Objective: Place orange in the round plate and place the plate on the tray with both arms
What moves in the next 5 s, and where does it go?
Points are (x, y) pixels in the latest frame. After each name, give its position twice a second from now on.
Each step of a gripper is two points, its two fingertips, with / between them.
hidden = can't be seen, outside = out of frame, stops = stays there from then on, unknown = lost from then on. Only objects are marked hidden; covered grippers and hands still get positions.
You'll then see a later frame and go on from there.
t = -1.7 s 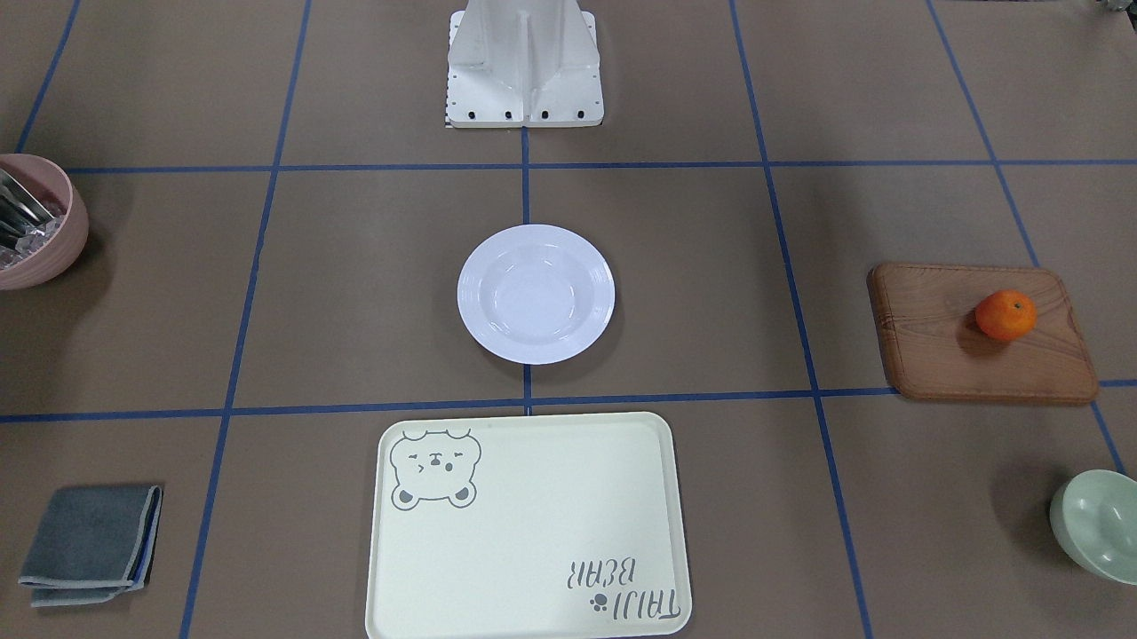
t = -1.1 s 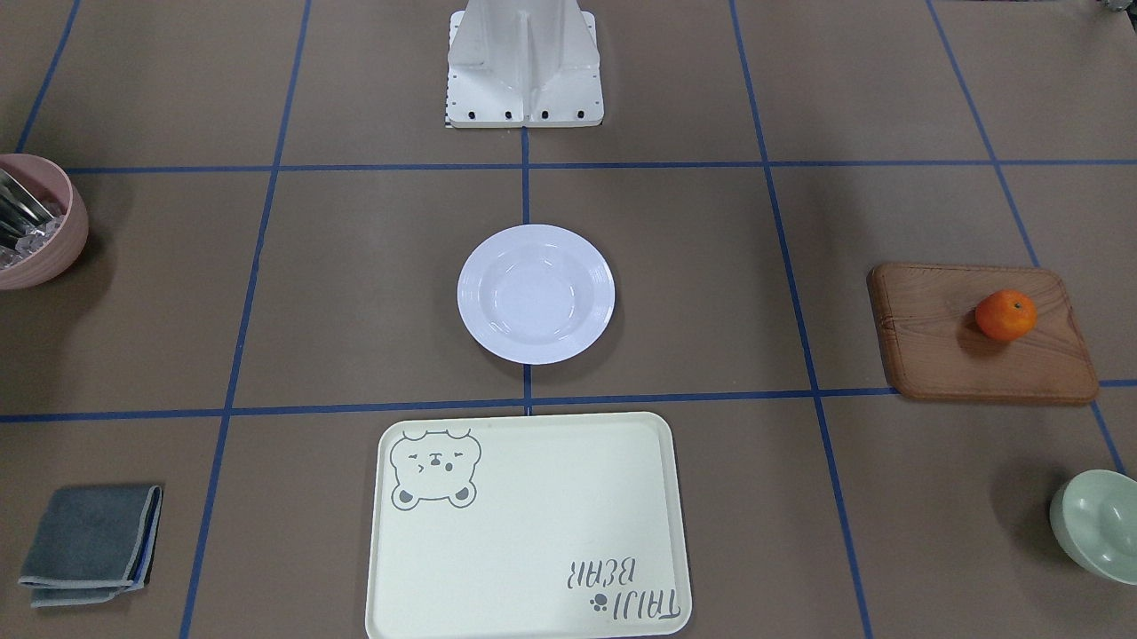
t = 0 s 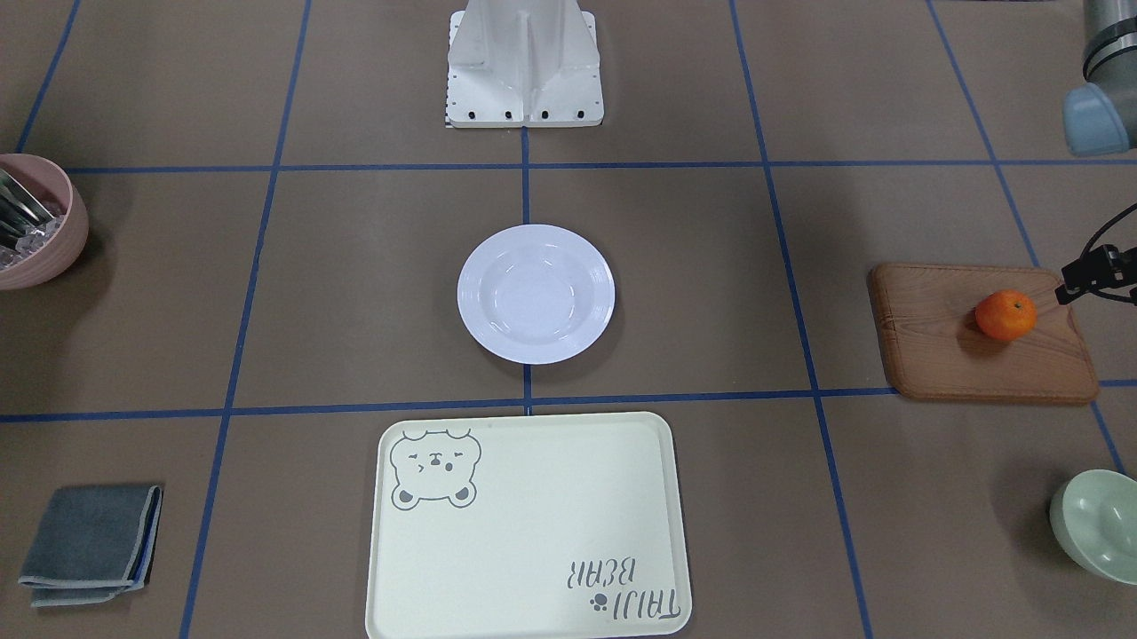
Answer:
orange: (1006, 314) (1006, 314) (1006, 314) (1006, 316) (1006, 317) (957, 330) (886, 344) (687, 307) (556, 285) (546, 288) (540, 289)
robot's left gripper: (1133, 299)/(1063, 297) (1082, 322)/(1020, 321) (1057, 322)/(996, 320) (1048, 319)/(989, 318) (1037, 317)/(980, 315) (1005, 316)/(960, 314) (902, 335)/(852, 337) (662, 280)/(613, 289) (571, 278)/(525, 288) (565, 280)/(518, 290) (579, 277)/(520, 288)

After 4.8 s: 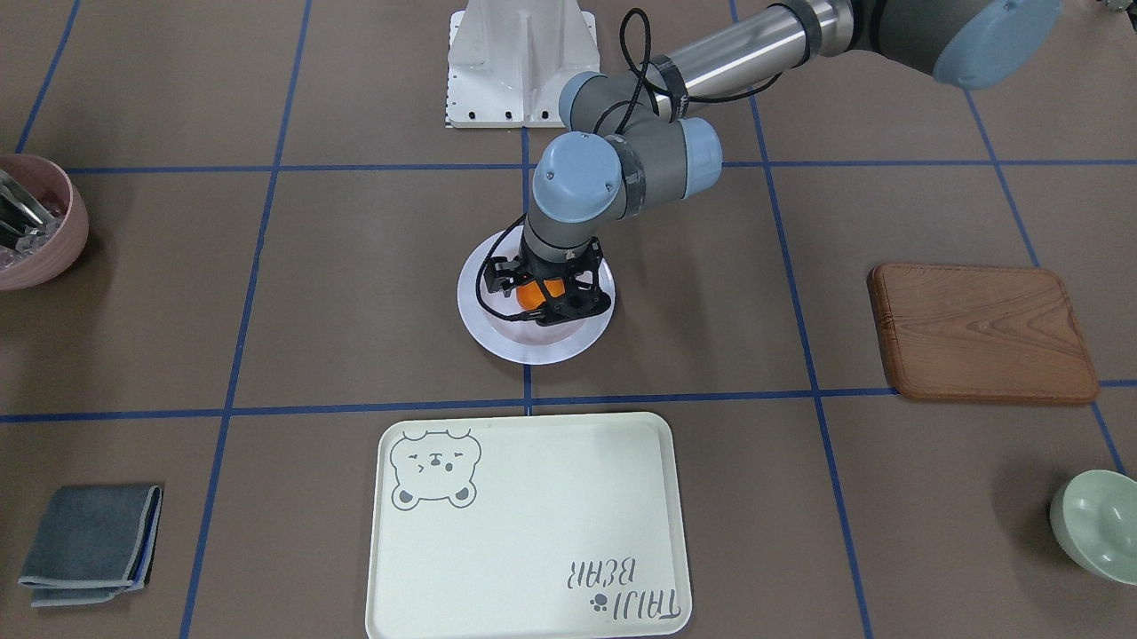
orange: (540, 289) (540, 289) (540, 289) (540, 289) (540, 289) (540, 289) (540, 289) (544, 290) (561, 298) (560, 370) (558, 442)
white round plate: (537, 293) (537, 293) (537, 293) (537, 293) (537, 293) (537, 293) (537, 293) (540, 294) (557, 301) (547, 367) (536, 432)
robot's left gripper: (568, 277)/(510, 289) (650, 292)/(589, 301) (805, 334)/(743, 348) (856, 345)/(795, 364) (863, 347)/(802, 367) (863, 348)/(803, 369) (865, 350)/(806, 371) (866, 350)/(807, 372) (871, 349)/(812, 371) (901, 351)/(843, 377) (956, 350)/(895, 376)
robot's right gripper: outside (87, 308)/(17, 320) (314, 325)/(261, 334) (423, 308)/(381, 319) (477, 286)/(438, 298) (487, 287)/(448, 298) (502, 286)/(463, 296) (514, 285)/(475, 293) (526, 284)/(503, 289) (521, 296)/(518, 296) (489, 377)/(487, 377)

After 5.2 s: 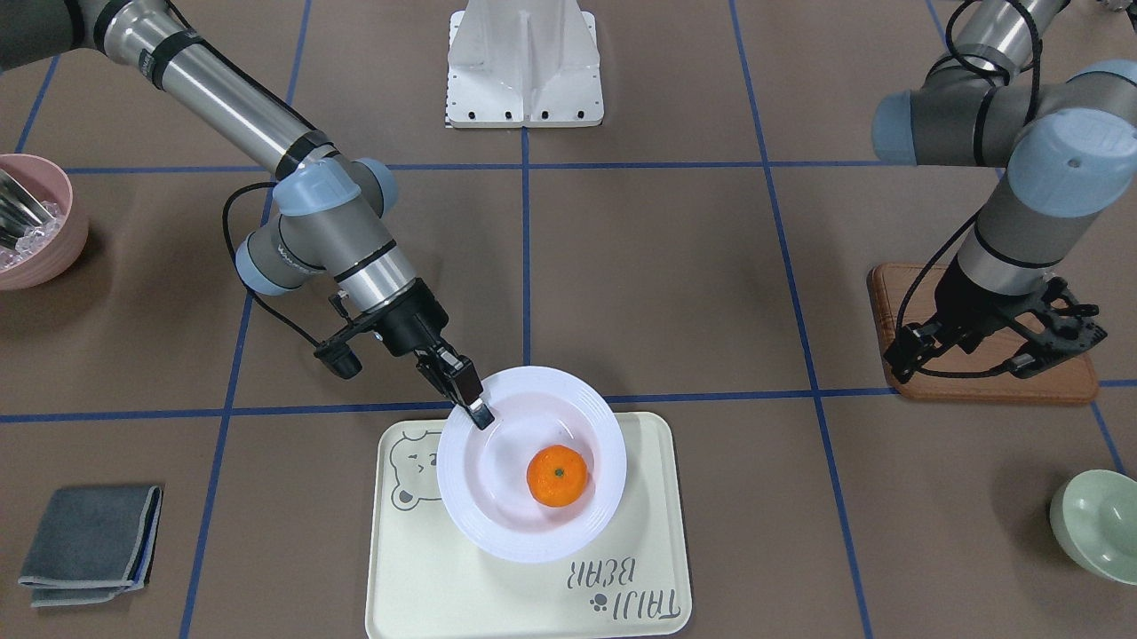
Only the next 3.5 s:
orange: (558, 476) (559, 513) (557, 527) stops
white round plate: (531, 463) (534, 501) (533, 517) stops
robot's left gripper: (962, 349)/(901, 376) (970, 348)/(910, 376) (973, 348)/(913, 376) (1016, 336)/(955, 361) outside/(1080, 307) outside outside outside
robot's right gripper: (490, 425)/(487, 424) (503, 476)/(499, 474) (442, 457)/(402, 445) (223, 406)/(147, 395) outside outside outside outside

